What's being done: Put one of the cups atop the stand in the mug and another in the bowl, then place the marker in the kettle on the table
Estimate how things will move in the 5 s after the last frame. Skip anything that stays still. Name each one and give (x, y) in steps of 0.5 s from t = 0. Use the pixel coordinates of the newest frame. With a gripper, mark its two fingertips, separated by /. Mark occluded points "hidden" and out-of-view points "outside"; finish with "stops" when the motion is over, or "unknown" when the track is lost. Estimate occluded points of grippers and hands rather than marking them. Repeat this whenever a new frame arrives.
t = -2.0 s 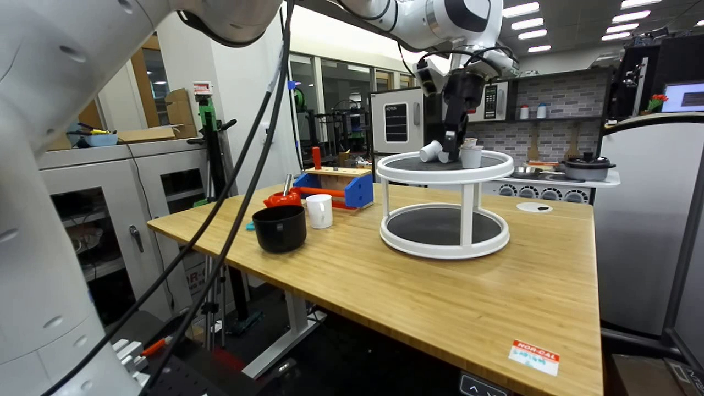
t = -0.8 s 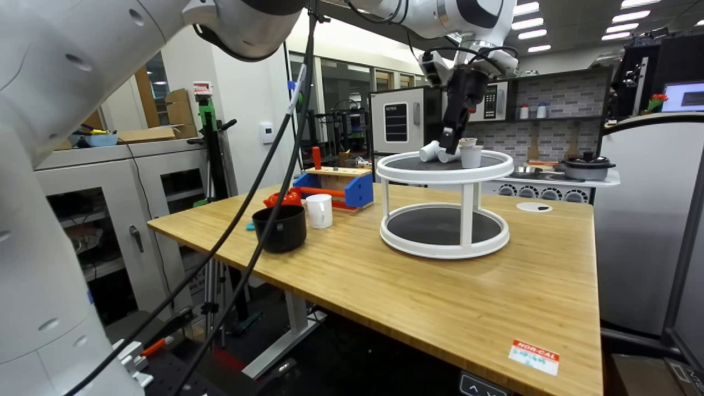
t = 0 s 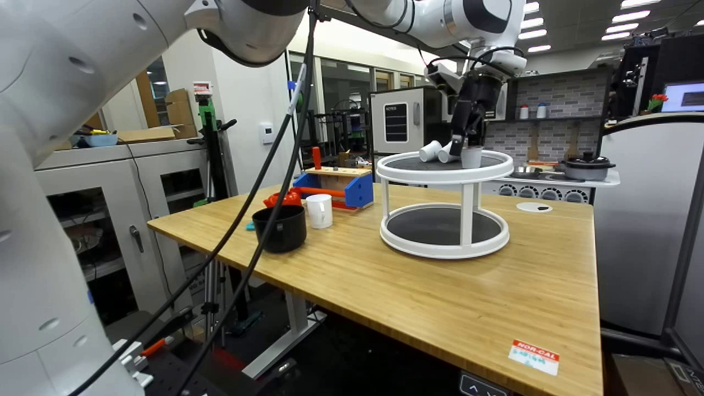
small white cup: (471, 157) (470, 157) (469, 157) (456, 144) (443, 130) (418, 125) (392, 122) (364, 120) (349, 123) (340, 126) (317, 139)
gripper: (455, 158)/(467, 164) (454, 163)/(464, 168) (455, 164)/(462, 167) (445, 156)/(452, 159) (432, 136)/(437, 138) (416, 130)/(418, 132) (395, 117)/(395, 119) (357, 125)/(357, 128) (342, 128)/(343, 130) (332, 131)/(332, 133) (310, 145)/(310, 148)

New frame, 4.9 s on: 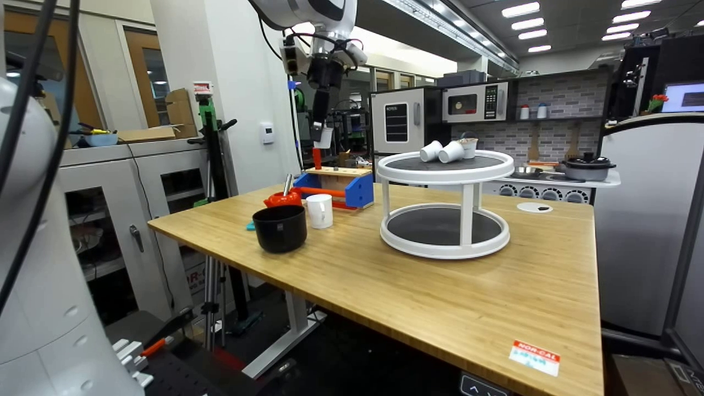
small white cup: (322, 137) (303, 143) (300, 144) (293, 143) (284, 154) (275, 168) (273, 184) (270, 189) (269, 193) (275, 200) (278, 204)
gripper: (315, 142)/(315, 145) (295, 148)/(293, 150) (293, 149)/(291, 151) (288, 147)/(286, 150) (278, 153)/(276, 155) (266, 168)/(263, 168) (269, 191)/(267, 192) (265, 192)/(262, 193) (264, 196)/(260, 197) (267, 202)/(263, 202) (275, 207)/(271, 208)

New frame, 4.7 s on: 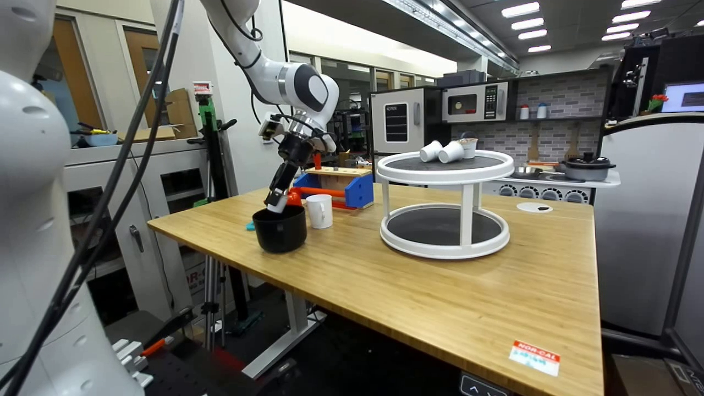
gripper: (271, 205)/(268, 206) (274, 208)/(270, 209) (273, 208)/(269, 209) (273, 208)/(269, 209) (275, 206)/(269, 208) (278, 204)/(271, 206) (288, 194)/(282, 198) (289, 171)/(286, 174) (272, 162)/(271, 162) (268, 157)/(268, 157) (269, 157)/(268, 158)

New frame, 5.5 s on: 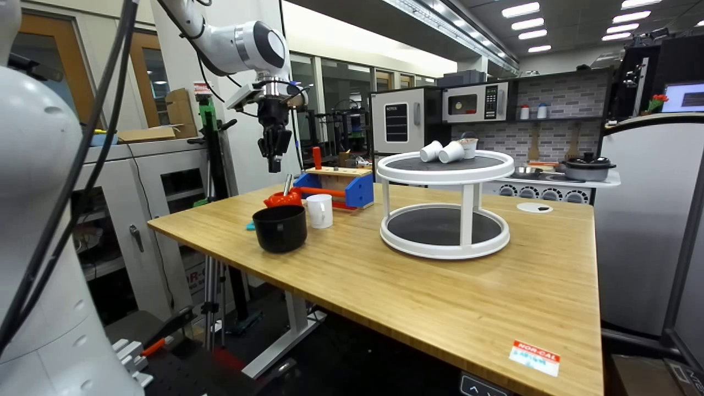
gripper: (276, 171)/(272, 172) (268, 158)/(266, 159) (277, 155)/(263, 159) (281, 151)/(261, 157) (286, 160)/(267, 165) (289, 159)/(270, 164) (285, 162)/(266, 167) (291, 168)/(273, 174) (291, 175)/(274, 181) stops

